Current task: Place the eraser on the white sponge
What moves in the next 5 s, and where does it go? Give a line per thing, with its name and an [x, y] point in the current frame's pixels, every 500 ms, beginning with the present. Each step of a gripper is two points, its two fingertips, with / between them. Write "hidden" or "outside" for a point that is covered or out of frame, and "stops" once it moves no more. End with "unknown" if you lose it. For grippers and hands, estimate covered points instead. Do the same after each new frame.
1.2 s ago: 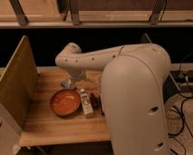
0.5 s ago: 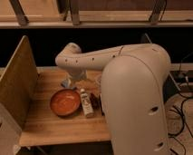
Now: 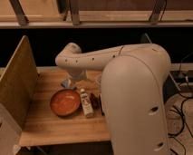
robot's right gripper: [72, 88]/[91, 82] [72, 88]/[92, 82] [76, 89]/[96, 84] [84, 89]/[103, 88] [86, 90]/[105, 90] [89, 92]/[108, 90] [97, 97]/[116, 98] [102, 100]/[121, 104] [98, 100]/[117, 102] [102, 103]/[117, 105] [105, 103]/[109, 103]

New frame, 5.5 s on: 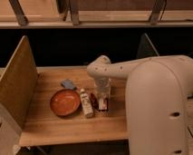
black and white eraser: [103, 101] [93, 90] [89, 84] [87, 83] [80, 82] [73, 81] [70, 80] [71, 80] [69, 81] [68, 81] [68, 82]
robot's right gripper: [104, 98]/[105, 98] [91, 86]/[92, 86] [88, 82]/[90, 82] [87, 79]/[89, 78] [73, 77]/[73, 76] [67, 81]/[68, 80] [70, 76]/[71, 75] [70, 78]/[70, 77] [67, 80]/[67, 79] [65, 85]/[69, 75] [65, 87]/[69, 73]

